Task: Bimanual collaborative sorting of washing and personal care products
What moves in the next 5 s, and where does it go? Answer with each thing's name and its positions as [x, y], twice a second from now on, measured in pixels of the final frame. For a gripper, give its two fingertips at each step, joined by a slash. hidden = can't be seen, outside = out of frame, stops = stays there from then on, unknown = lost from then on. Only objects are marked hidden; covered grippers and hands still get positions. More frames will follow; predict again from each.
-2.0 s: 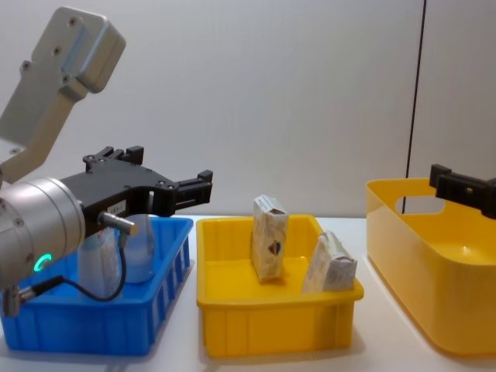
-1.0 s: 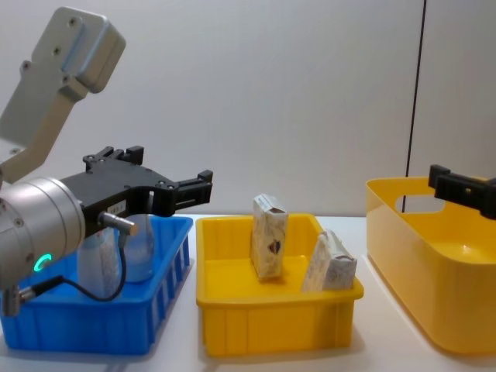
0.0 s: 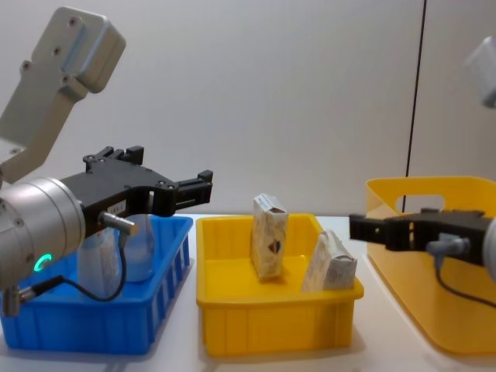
white patterned tissue pack: [326, 278] [326, 278] [326, 278] [326, 278] [313, 277] [311, 262] [309, 246] [327, 210] [378, 166] hidden hidden
right gripper: [353, 227]/[425, 219] [319, 248]/[387, 241] [303, 257]/[370, 249] [287, 259]/[353, 251] [288, 263]/[329, 257] [288, 248]/[322, 243] [288, 232]/[315, 229] [308, 197]/[333, 194] [361, 153]/[386, 151] [393, 145]/[421, 142] [410, 160]/[445, 157]

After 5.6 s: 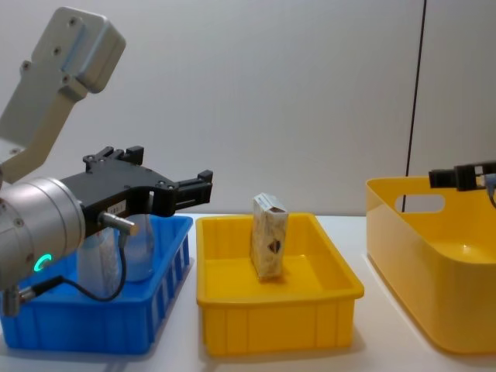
light blue cleanser tube: [98, 248] [98, 248] [98, 248] [98, 248] [98, 248] [98, 248] [98, 248] [100, 248] [103, 247] [109, 236] [119, 222]
left gripper: [137, 156]/[207, 186] [132, 156]/[201, 185] [81, 156]/[156, 181] [57, 183]/[131, 200] [33, 209]/[107, 220] [46, 213]/[117, 222] [64, 217]/[121, 223] [84, 222]/[112, 224] [92, 222]/[108, 225] [96, 211]/[112, 213] [107, 196]/[123, 198]
right gripper: [432, 179]/[473, 175] [423, 169]/[464, 166] [421, 166]/[462, 163] stops

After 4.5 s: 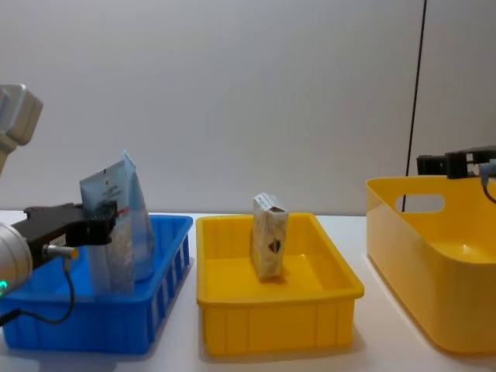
light blue cleanser tube: [109, 236] [119, 222] [126, 214] [121, 217] [111, 226] [109, 230] [109, 233] [117, 220] [123, 216] [120, 233] [119, 241]
left gripper: [96, 211]/[112, 213] [107, 196]/[123, 198] [114, 187]/[129, 190] [114, 183]/[129, 186] [112, 180]/[127, 183] [113, 183]/[128, 185] [114, 186]/[129, 188] [121, 167]/[137, 169] [125, 137]/[141, 140] [120, 99]/[137, 104] [124, 91]/[141, 96]

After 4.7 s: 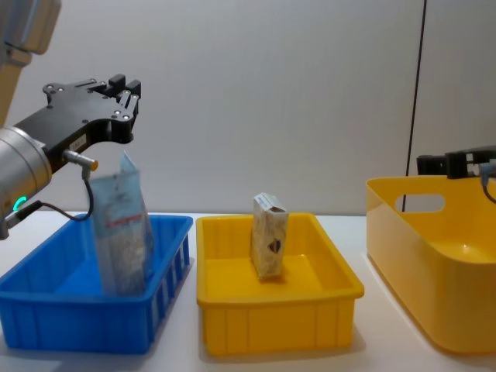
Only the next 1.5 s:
left gripper: [119, 84]/[135, 89] [128, 95]/[144, 100] [137, 106]/[154, 111] [145, 115]/[161, 120]
right gripper: [420, 165]/[461, 162] [423, 168]/[474, 163] [426, 171]/[486, 164] [428, 174]/[494, 164]

